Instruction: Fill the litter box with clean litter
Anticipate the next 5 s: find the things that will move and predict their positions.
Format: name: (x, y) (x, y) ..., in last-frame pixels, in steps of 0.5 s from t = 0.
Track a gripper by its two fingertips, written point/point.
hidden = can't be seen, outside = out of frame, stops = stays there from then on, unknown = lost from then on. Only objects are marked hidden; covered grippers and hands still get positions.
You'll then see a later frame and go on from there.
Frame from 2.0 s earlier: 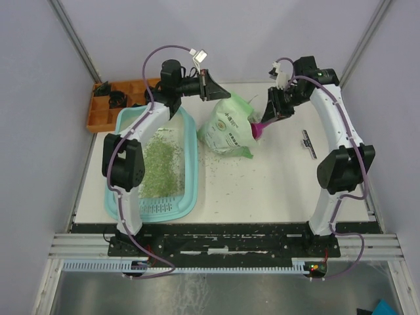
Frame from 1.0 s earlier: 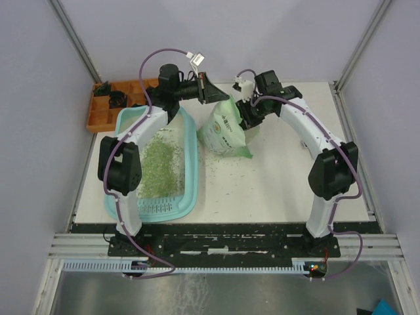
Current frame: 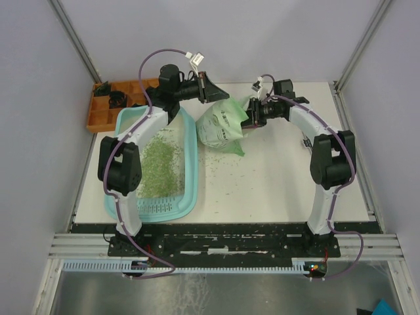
magenta scoop: (240, 126) (246, 121) (253, 117) (259, 112) (266, 121) (273, 124) (279, 119) (281, 114) (284, 108) (270, 102) (251, 95)
robot's left gripper: (229, 96)/(229, 96) (231, 95)/(231, 95) (231, 95)/(231, 95) (229, 89)/(229, 89) (229, 83)/(229, 83) (227, 79)/(227, 79) (224, 79)/(224, 79) (220, 78)/(220, 79) (219, 80)/(219, 80) (217, 80)/(218, 80) (200, 74)/(200, 75)
robot's right gripper: (237, 127)/(239, 128) (240, 121)/(242, 123) (250, 106)/(250, 109) (259, 110)/(260, 112) (268, 124)/(268, 126) (282, 124)/(282, 126) (293, 117)/(293, 120) (297, 113)/(297, 115) (298, 109)/(298, 112) (296, 97)/(296, 101) (266, 94)/(266, 96)

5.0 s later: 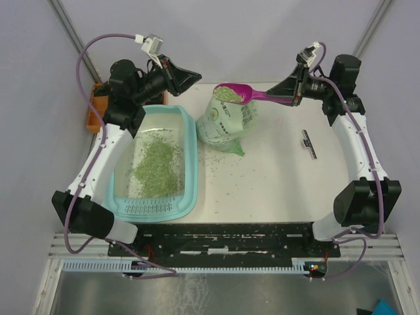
magenta scoop: (250, 94) (200, 116) (183, 136) (186, 128) (188, 112) (241, 100) (346, 86) (340, 109) (330, 122) (324, 129) (323, 132)
robot's left gripper: (199, 74)/(200, 75) (170, 73)/(173, 74) (151, 81)/(154, 82) (146, 89)/(149, 89) (146, 91)/(149, 91) (169, 83)/(176, 84) (197, 74)/(203, 75) (223, 70)/(229, 70) (221, 79)/(229, 79) (221, 74)/(229, 75) (226, 84)/(234, 85)
robot's right gripper: (266, 94)/(265, 97) (217, 109)/(217, 111) (194, 137)/(196, 136) (193, 126)/(195, 124) (195, 117)/(197, 113) (241, 80)/(246, 75) (345, 82)/(351, 80) (335, 113)/(340, 114) (326, 119)/(331, 120) (325, 127)/(330, 127) (323, 132)/(327, 132)

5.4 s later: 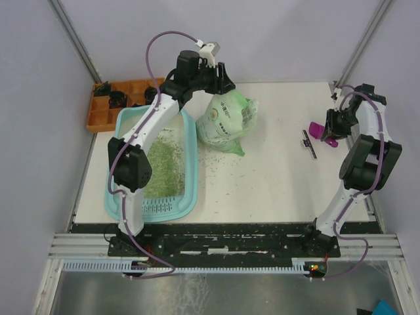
magenta scoop: (322, 134) (322, 140) stops
robot's left gripper: (226, 85)/(235, 87) (223, 86)/(233, 89) (222, 84)/(232, 87) (220, 88)/(232, 91) (223, 89)/(223, 89) (205, 82)/(205, 82) (206, 79)/(214, 82) (219, 88)/(227, 91) (226, 87)/(233, 92) (236, 91)/(243, 100) (224, 100)/(229, 107)
robot's right gripper: (322, 140)/(327, 141) (320, 151)/(325, 152) (320, 151)/(328, 153) (305, 118)/(314, 115) (270, 122)/(274, 118) (255, 128)/(258, 123) (247, 125)/(247, 125) (263, 129)/(263, 129) (268, 129)/(268, 129) stops

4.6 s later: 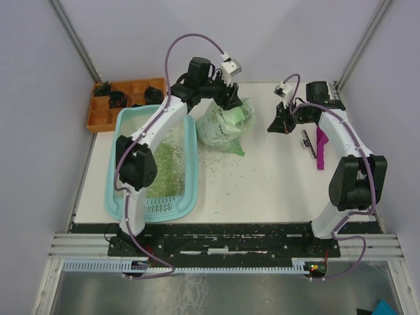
green litter bag: (226, 125) (224, 125) (225, 123) (226, 121) (226, 119) (226, 119) (226, 120) (225, 121) (223, 120) (222, 119) (233, 120)
robot's left gripper: (235, 94)/(241, 104) (225, 98)/(225, 99) (224, 86)/(235, 106) (215, 59)/(225, 81) (215, 68)/(221, 83) (221, 82)/(225, 95) (228, 95)/(228, 99) (219, 97)/(219, 97) (213, 96)/(213, 96) (210, 93)/(210, 93) (211, 89)/(211, 89)
robot's right gripper: (268, 130)/(268, 130) (268, 130)/(268, 130) (267, 131)/(267, 131) (267, 130)/(267, 130) (266, 128)/(266, 128) (266, 126)/(266, 126) (266, 125)/(266, 125) (262, 124)/(266, 122) (249, 116)/(252, 115) (249, 134)/(252, 132) (261, 122)/(261, 122)

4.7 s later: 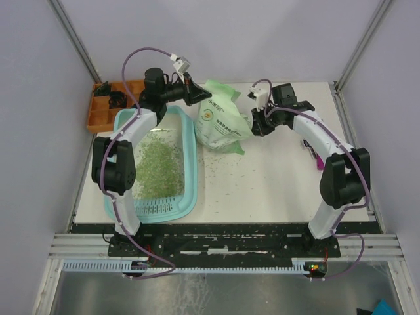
green litter bag: (222, 119) (244, 120) (251, 122) (249, 124) (248, 125) (247, 125) (246, 125) stops
robot's left gripper: (210, 92)/(210, 92) (226, 91)/(226, 91) (230, 95)/(230, 95) (228, 101)/(228, 101) (226, 102)/(226, 102) (224, 102)/(224, 102) (224, 102)/(224, 102) (228, 103)/(228, 103) (228, 102)/(228, 102) (226, 103)/(226, 103) (223, 104)/(223, 104)
robot's right gripper: (253, 133)/(253, 133) (274, 119)/(274, 119) (303, 149)/(303, 149) (287, 154)/(295, 146) (283, 143)/(288, 135) (278, 141)/(279, 130) (285, 136)/(286, 127) (304, 110)/(308, 104) (294, 132)/(302, 126) (281, 128)/(286, 120) (271, 141)/(274, 131)

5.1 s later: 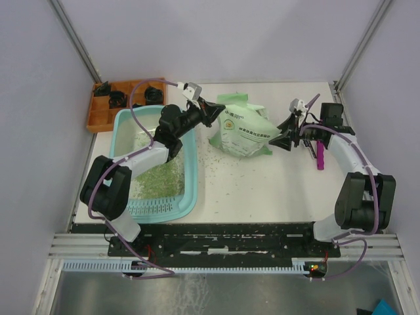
green litter bag: (243, 127) (243, 127) (242, 127) (242, 127) (240, 127) (238, 127) (242, 127) (246, 128) (245, 131) (242, 137) (240, 142)
robot's left gripper: (223, 104)/(223, 104) (223, 105)/(223, 105) (222, 105)/(222, 105) (227, 106)/(227, 106) (227, 105)/(227, 105) (225, 104)/(225, 104) (222, 102)/(222, 102) (233, 96)/(233, 96) (229, 102)/(229, 102) (221, 117)/(221, 117) (216, 126)/(216, 126)
robot's right gripper: (269, 142)/(272, 132) (271, 130)/(275, 119) (268, 140)/(268, 127) (270, 145)/(269, 127) (260, 131)/(266, 117) (257, 128)/(262, 116) (267, 130)/(267, 130) (280, 144)/(280, 144) (278, 149)/(278, 149) (272, 161)/(272, 161) (268, 167)/(268, 167)

